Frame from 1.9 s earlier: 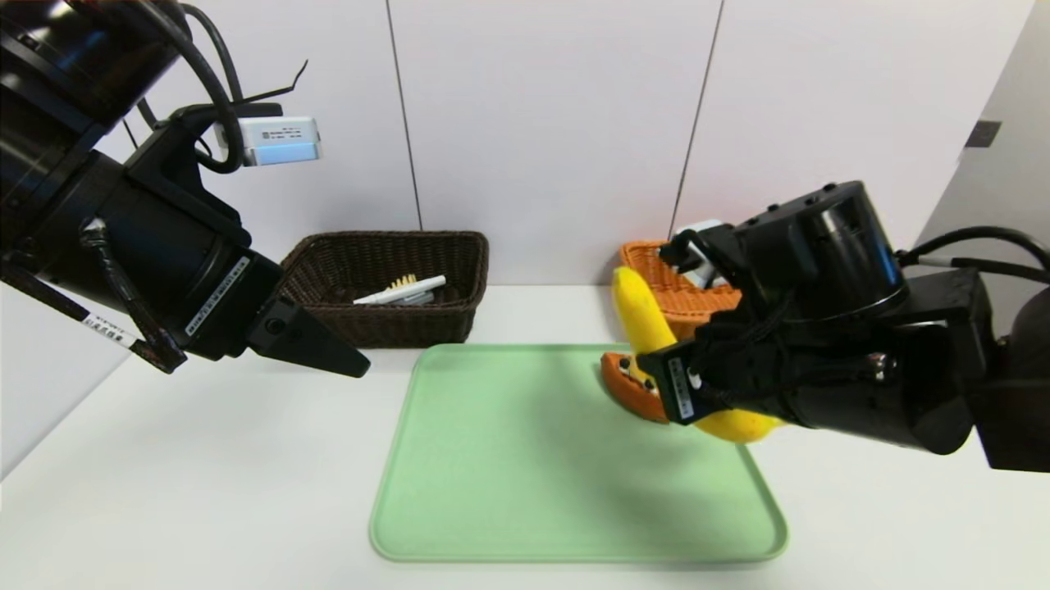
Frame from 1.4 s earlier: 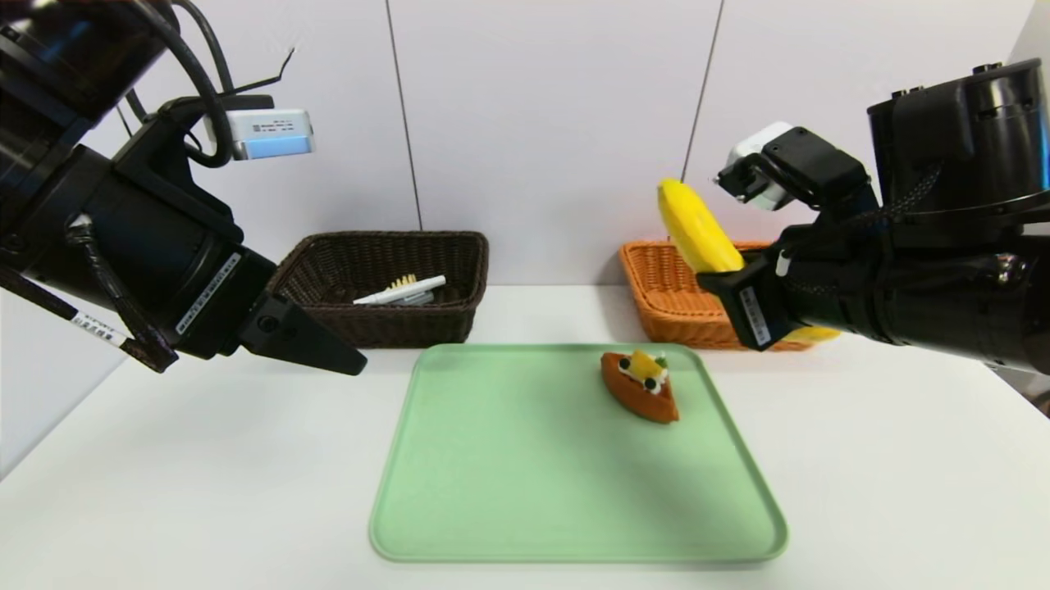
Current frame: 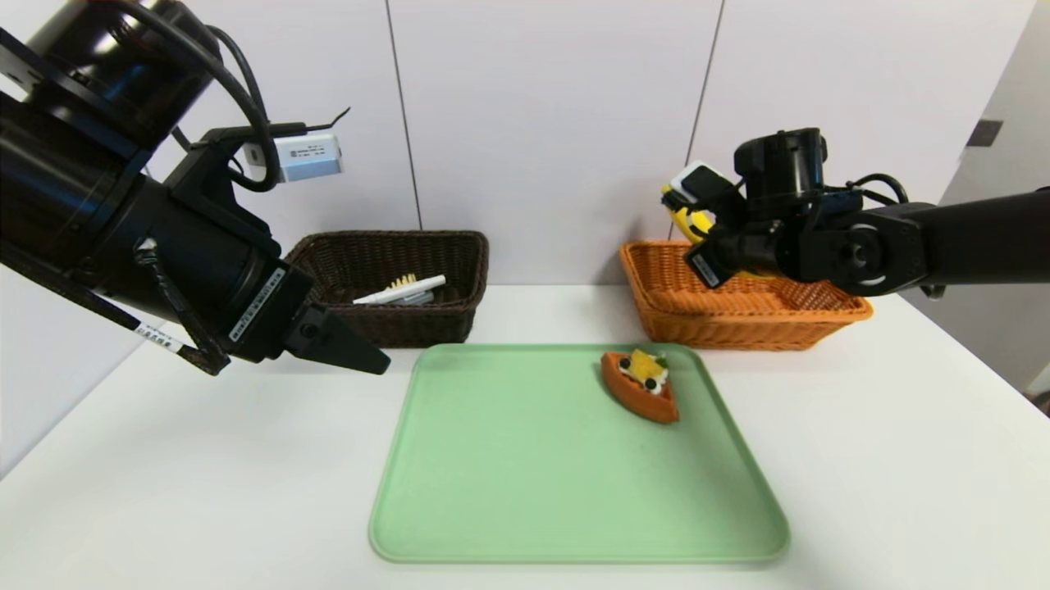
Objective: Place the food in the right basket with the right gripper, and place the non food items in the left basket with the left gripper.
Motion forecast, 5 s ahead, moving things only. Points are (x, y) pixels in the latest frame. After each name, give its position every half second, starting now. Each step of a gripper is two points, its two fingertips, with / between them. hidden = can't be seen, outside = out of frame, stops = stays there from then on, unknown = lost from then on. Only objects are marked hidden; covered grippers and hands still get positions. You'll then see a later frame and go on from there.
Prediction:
yellow banana: (714, 243) (722, 290) (727, 288) (727, 288) (727, 288) hidden hidden hidden hidden hidden hidden
waffle slice with fruit topping: (640, 387) (640, 387) (640, 387) (640, 387) (640, 387) (640, 387) (640, 387) (640, 387) (640, 387) (643, 384) (654, 355)
robot's left gripper: (313, 317)/(382, 358) (317, 319)/(385, 359) (310, 320)/(382, 356) (300, 320)/(372, 357) (289, 319)/(362, 357) (299, 310)/(375, 343) (300, 314)/(376, 347) stops
robot's right gripper: (706, 237)/(719, 227) (689, 259)/(721, 234) (693, 229)/(747, 198) (677, 214)/(759, 205) (650, 281)/(744, 279) (627, 350)/(716, 338) (606, 379)/(687, 365) (597, 386)/(674, 372) (600, 375)/(674, 368) (613, 379)/(657, 375) (620, 353)/(660, 350)

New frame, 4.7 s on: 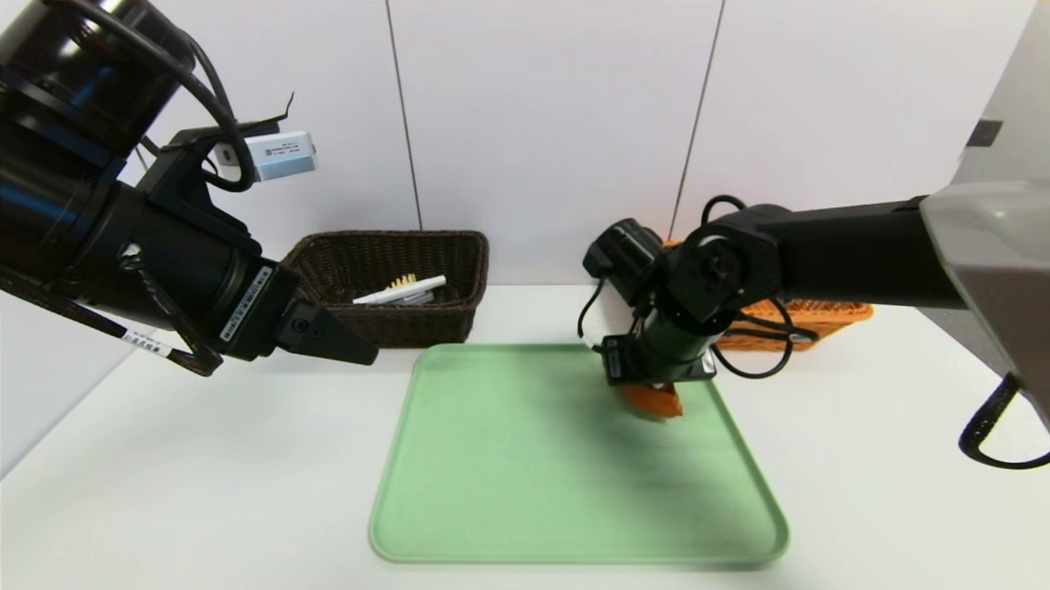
waffle slice with fruit topping: (645, 382) (663, 332) (681, 282) (694, 246) (687, 262) (679, 278) stops
robot's left gripper: (294, 316)/(369, 349) (291, 314)/(367, 348) (289, 313)/(365, 347) (288, 312)/(364, 346) (296, 310)/(372, 341) (295, 317)/(370, 346) (294, 317)/(369, 346) (279, 307)/(357, 333) (177, 301)/(272, 324) outside/(74, 462) outside
robot's right gripper: (617, 373)/(657, 370) (621, 342)/(662, 338) (631, 273)/(676, 271) (676, 227)/(717, 227) (671, 248)/(705, 249) (653, 268)/(699, 268) (657, 264)/(716, 264) (682, 237)/(751, 240) (745, 234)/(837, 237) (929, 297)/(1042, 298) outside

